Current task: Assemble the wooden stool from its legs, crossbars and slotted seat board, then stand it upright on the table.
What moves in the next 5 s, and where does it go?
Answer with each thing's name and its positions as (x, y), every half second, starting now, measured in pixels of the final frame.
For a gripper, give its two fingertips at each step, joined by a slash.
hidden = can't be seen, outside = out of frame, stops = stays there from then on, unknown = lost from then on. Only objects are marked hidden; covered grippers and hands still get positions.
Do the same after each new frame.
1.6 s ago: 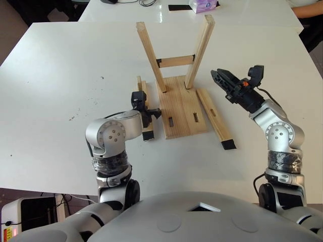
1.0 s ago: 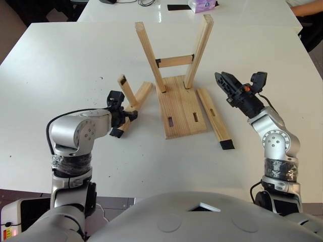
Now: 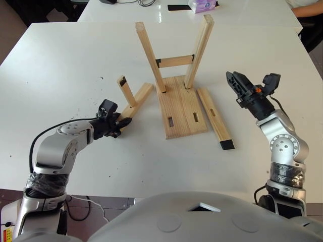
wooden leg with attached crossbar: (132, 105) (138, 72) (143, 40) (148, 8) (166, 3) (177, 5) (191, 13) (215, 48) (215, 88) (213, 89) (210, 92)
left gripper: (121, 113)/(132, 119) (130, 76)/(145, 79) (140, 38)/(158, 40) (149, 0)/(171, 0) (153, 2)/(173, 22) (160, 9)/(178, 33) (160, 23)/(174, 45) (127, 58)/(140, 66) (67, 38)/(81, 28) (70, 39)/(83, 29) (74, 39)/(88, 31)
right gripper: (227, 72)/(234, 72) outside outside outside outside outside outside (226, 31)/(222, 15) (215, 89)/(214, 74) (213, 91)/(212, 76) (210, 94)/(207, 79)

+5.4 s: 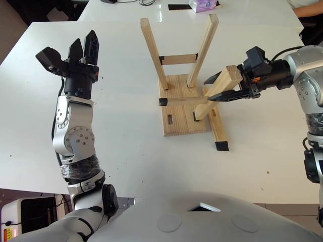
wooden stool seat with two legs and crossbar: (180, 84) (173, 81) (167, 80) (170, 81) (173, 81) (169, 76) stops
wooden leg with attached crossbar: (208, 94) (198, 91) (190, 89) (193, 91) (199, 93) (190, 89) (191, 87) stops
left gripper: (79, 38)/(93, 30) (84, 38)/(98, 30) (89, 41)/(103, 32) (96, 53)/(109, 45) (103, 67)/(118, 60) (96, 66)/(110, 59) (77, 68)/(91, 60) (69, 83)/(80, 73) (72, 88)/(83, 77) (75, 87)/(87, 77) (75, 81)/(88, 71)
right gripper: (207, 99)/(203, 83) (196, 96)/(192, 81) (187, 95)/(184, 80) (190, 97)/(188, 83) (199, 100)/(196, 86) (187, 97)/(187, 81) (198, 90)/(204, 72) (213, 110)/(223, 98) (213, 126)/(225, 116) (216, 135)/(229, 125) (219, 129)/(231, 122)

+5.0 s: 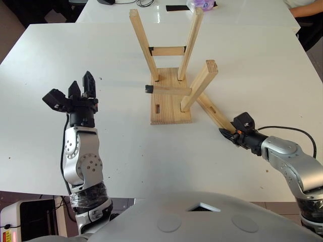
slotted wooden leg with black tip: (217, 115) (272, 3) hidden hidden hidden hidden (234, 3) (220, 4) (214, 4) (210, 4) (207, 4)
left gripper: (75, 81)/(88, 71) (53, 23)/(69, 8) outside outside outside outside outside outside outside outside outside
right gripper: (219, 129)/(231, 122) (262, 9)/(275, 6) outside outside outside outside (234, 5)/(240, 0) (223, 25)/(230, 1) (223, 32)/(228, 4) (222, 36)/(226, 6) (220, 36)/(225, 7)

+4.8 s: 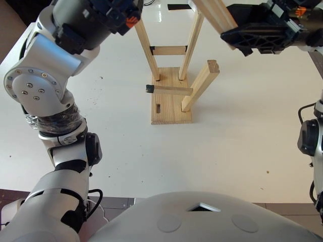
wooden stool seat with two legs and crossbar: (170, 75) (170, 75) (170, 75) (170, 75) (170, 75) (174, 75) (177, 76) stops
wooden leg with attached crossbar: (192, 86) (192, 86) (192, 86) (192, 86) (192, 86) (206, 82) (220, 78) stops
slotted wooden leg with black tip: (208, 4) (206, 4) (181, 6) (106, 28) (115, 77) (134, 92) (144, 96) (148, 89) (152, 95) (154, 95) (152, 91)
left gripper: outside outside outside (92, 13)/(107, 15) (124, 65)/(133, 75) (143, 81)/(150, 92) (153, 85)/(161, 97) (156, 76)/(166, 89) (161, 83)/(169, 96) (165, 84)/(171, 98) (163, 81)/(170, 94)
right gripper: (221, 35)/(225, 7) (219, 36)/(222, 7) (219, 33)/(214, 6) outside outside outside (257, 0)/(269, 0) (254, 0)/(265, 0) (250, 2)/(261, 0) (246, 7)/(257, 2) (247, 15)/(257, 10)

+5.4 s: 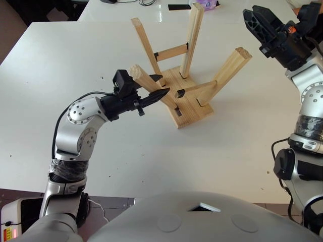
wooden stool seat with two legs and crossbar: (177, 76) (176, 76) (172, 78) (166, 79) (159, 78) (158, 77) (158, 77) (157, 78) (157, 79) (159, 80) (163, 84)
wooden leg with attached crossbar: (220, 78) (219, 78) (211, 83) (203, 83) (200, 75) (200, 72) (199, 72) (196, 73) (194, 77) (193, 85) (198, 91)
slotted wooden leg with black tip: (152, 87) (155, 93) (152, 98) (151, 99) (153, 97) (156, 96) (156, 95) (154, 94) (149, 96) (143, 99) (146, 105)
left gripper: (163, 76)/(170, 89) (165, 82)/(172, 95) (164, 89)/(170, 103) (163, 91)/(169, 104) (162, 88)/(170, 100) (164, 86)/(173, 97) (163, 85)/(173, 97) (162, 85)/(172, 97) (159, 88)/(167, 100) (155, 92)/(161, 105) (159, 97)/(164, 111)
right gripper: (244, 10)/(254, 6) (244, 8)/(253, 4) (243, 13)/(253, 8) (212, 35)/(221, 28) (160, 69)/(166, 61) (167, 87)/(169, 85) (169, 82)/(170, 80) (181, 42)/(183, 40) (194, 41)/(196, 38) (204, 81)/(205, 79) (244, 66)/(245, 64)

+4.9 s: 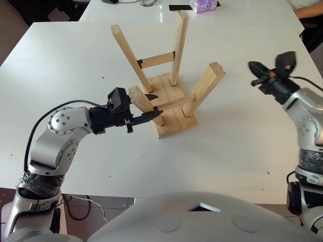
slotted wooden leg with black tip: (146, 105) (148, 107) (144, 98) (143, 98) (143, 98) (143, 98) (142, 96) stops
left gripper: (158, 97)/(164, 111) (160, 99)/(166, 113) (153, 81)/(162, 98) (114, 34)/(131, 48) (107, 5)/(124, 8) (135, 0)/(145, 0) (158, 19)/(163, 21) (115, 12)/(119, 12) (83, 20)/(88, 20) (88, 53)/(91, 53) (92, 87)/(95, 86)
right gripper: (248, 64)/(250, 62) (213, 77)/(216, 74) (247, 27)/(249, 26) (234, 14)/(236, 13) (210, 2)/(213, 2) (197, 6)/(200, 4) (188, 21)/(190, 18) outside outside outside (247, 57)/(250, 57)

